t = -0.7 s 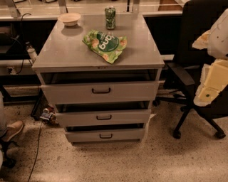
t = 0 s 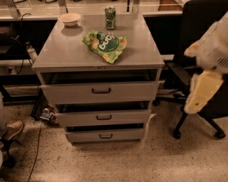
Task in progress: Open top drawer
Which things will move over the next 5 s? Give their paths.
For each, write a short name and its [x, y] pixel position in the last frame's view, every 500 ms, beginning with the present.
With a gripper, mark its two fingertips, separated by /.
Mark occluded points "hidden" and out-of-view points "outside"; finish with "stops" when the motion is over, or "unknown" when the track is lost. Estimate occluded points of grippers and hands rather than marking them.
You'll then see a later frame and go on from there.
robot gripper: [186, 54]/[190, 111] [168, 69]/[169, 123] [151, 84]/[149, 134] [150, 84]/[148, 134] [145, 83]/[143, 130] [137, 80]/[136, 122] [131, 79]/[130, 118] [127, 78]/[126, 114] [126, 77]/[125, 111] [126, 78]/[125, 107] [127, 82]/[126, 103]

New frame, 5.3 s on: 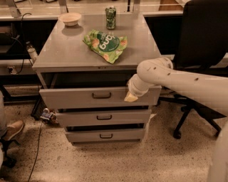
grey drawer with black handle: [100, 90] [100, 95] [100, 95] [100, 98] [100, 99] [100, 102] [99, 105] stops
robot gripper: [128, 85]/[126, 100] [129, 93]/[129, 107] [129, 95]/[129, 108] [131, 99]/[131, 112] [132, 102]/[132, 115] [133, 107]/[133, 120] [134, 114]/[133, 127] [134, 113]/[133, 127] [134, 113]/[133, 127] [133, 113]/[132, 128] [140, 102]/[138, 135]

